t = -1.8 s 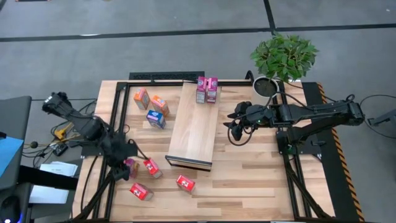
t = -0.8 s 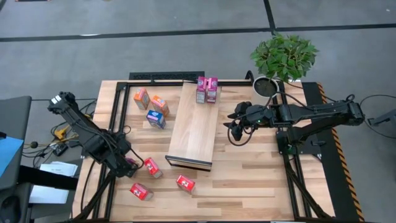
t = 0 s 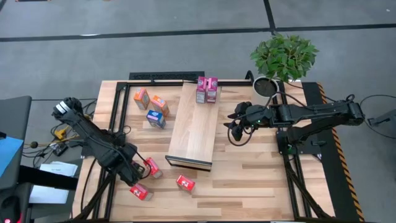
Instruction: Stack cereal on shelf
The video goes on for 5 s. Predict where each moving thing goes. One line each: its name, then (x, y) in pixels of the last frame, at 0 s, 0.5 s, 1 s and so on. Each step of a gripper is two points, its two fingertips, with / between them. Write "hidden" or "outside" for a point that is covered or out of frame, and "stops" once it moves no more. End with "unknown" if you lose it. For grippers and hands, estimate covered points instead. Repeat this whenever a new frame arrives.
robot's left gripper: (122, 164)/(132, 170) (120, 165)/(131, 170) (118, 166)/(129, 170) (120, 164)/(130, 166) (121, 163)/(131, 166) (116, 165)/(126, 169) (113, 162)/(125, 167) (118, 162)/(130, 167) (117, 159)/(129, 163) (121, 163)/(133, 167) (123, 165)/(133, 169)

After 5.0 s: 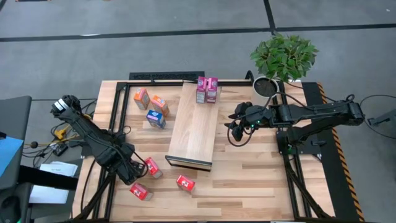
purple cereal box: hidden hidden (131, 155) (134, 131) (148, 103) (165, 93) (181, 89) (188, 87) stops
robot's left gripper: (123, 165)/(133, 169) (123, 166)/(131, 169) (123, 159)/(131, 160) (127, 126)/(133, 124) (139, 97)/(144, 96) (163, 82)/(170, 82) (181, 79)/(188, 80) (183, 77)/(190, 79) (183, 77)/(191, 79) (184, 76)/(194, 79) (185, 75)/(194, 78)

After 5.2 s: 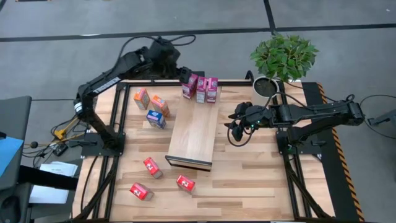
robot's left gripper: (181, 71)/(190, 74) (162, 69)/(170, 77) (163, 76)/(172, 83) (174, 80)/(182, 86) (177, 84)/(184, 89) (166, 92)/(171, 100) (157, 96)/(160, 107) (160, 96)/(159, 107) (161, 97)/(159, 107) (160, 100)/(158, 107) (158, 98)/(157, 104)

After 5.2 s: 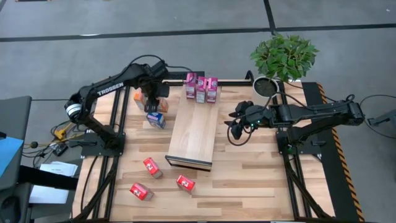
orange cereal box: (159, 103) (161, 102) (178, 110) (187, 113) (188, 114) (187, 113) (188, 113) (190, 111) (192, 109) (198, 108) (203, 106)
robot's left gripper: (159, 98)/(158, 104) (159, 94)/(159, 101) (179, 101)/(179, 109) (189, 107)/(188, 115) (189, 97)/(188, 112) (173, 113)/(173, 114) (179, 116)/(179, 117) (185, 104)/(185, 104) (184, 110)/(184, 110) (189, 111)/(189, 111) (195, 112)/(195, 112)

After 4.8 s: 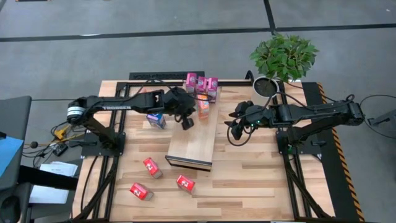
orange cereal box: (203, 107) (203, 106) (205, 105) (205, 105) (208, 105) stops
robot's right gripper: (225, 122)/(229, 115) (225, 124)/(229, 117) (225, 124)/(229, 117) (225, 124)/(229, 117) (225, 124)/(230, 117) (225, 124)/(230, 117) (223, 105)/(229, 99) (218, 109)/(224, 103) (218, 104)/(224, 98) (217, 103)/(223, 97) (220, 101)/(226, 94)

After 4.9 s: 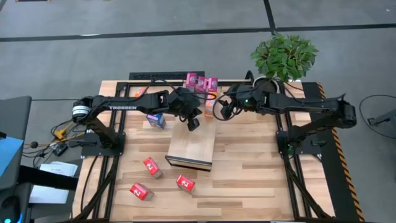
robot's left gripper: (202, 112)/(202, 112) (179, 103)/(181, 110) (146, 91)/(152, 97) (136, 87)/(148, 94) (135, 89)/(146, 95) (133, 89)/(144, 94) (134, 93)/(144, 97) (136, 93)/(144, 97) stops
robot's right gripper: (218, 101)/(224, 94) (226, 100)/(232, 92) (232, 95)/(238, 87) stops

